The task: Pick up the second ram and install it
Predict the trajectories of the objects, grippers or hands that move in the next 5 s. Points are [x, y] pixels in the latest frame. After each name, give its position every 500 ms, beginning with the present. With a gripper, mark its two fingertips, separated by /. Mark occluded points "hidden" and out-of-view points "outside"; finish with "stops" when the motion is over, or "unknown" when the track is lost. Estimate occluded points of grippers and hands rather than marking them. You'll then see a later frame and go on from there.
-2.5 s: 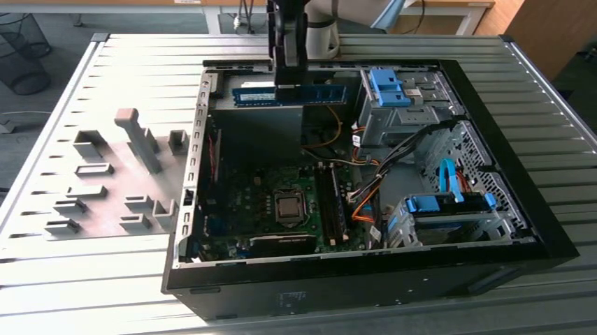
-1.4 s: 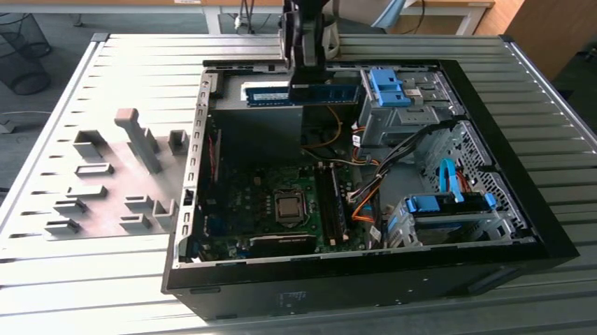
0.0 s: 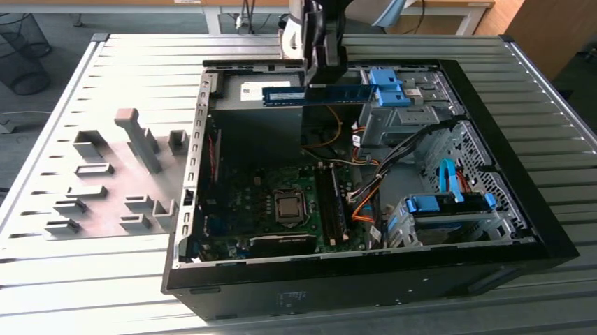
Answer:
blue RAM stick: [319, 95] [324, 95] [330, 95] [336, 95] [342, 95] [348, 94] [356, 94] [361, 94] [369, 94] [376, 94] [376, 94]
gripper: [311, 105]/[311, 107] [316, 104]/[316, 107] [322, 104]/[323, 106] [328, 104]/[329, 106] [335, 103]/[336, 106] [342, 103]/[342, 105] [348, 103]/[349, 105] [355, 102]/[355, 105] [362, 102]/[362, 104] [372, 101]/[373, 104] [378, 101]/[378, 104]

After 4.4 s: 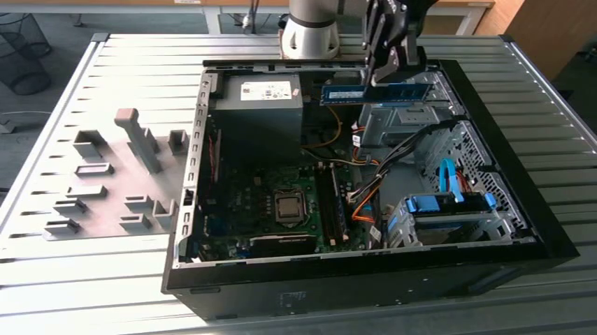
blue RAM stick: [376, 94] [376, 94] [375, 95] [375, 95] [366, 96] stops
gripper: [370, 102]/[371, 104] [378, 101]/[378, 104] [378, 101]/[378, 104] [368, 103]/[369, 105] [355, 104]/[356, 106] stops

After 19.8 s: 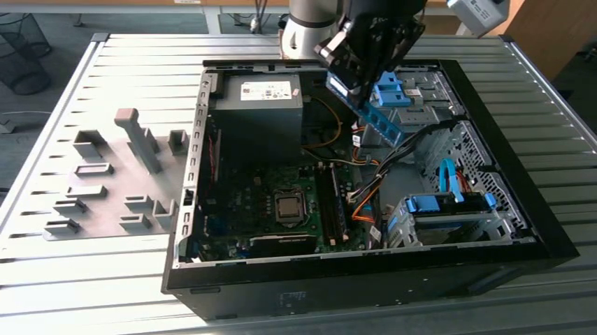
blue RAM stick: [364, 108] [363, 110] [362, 112] [362, 114] [361, 116] [361, 118] stops

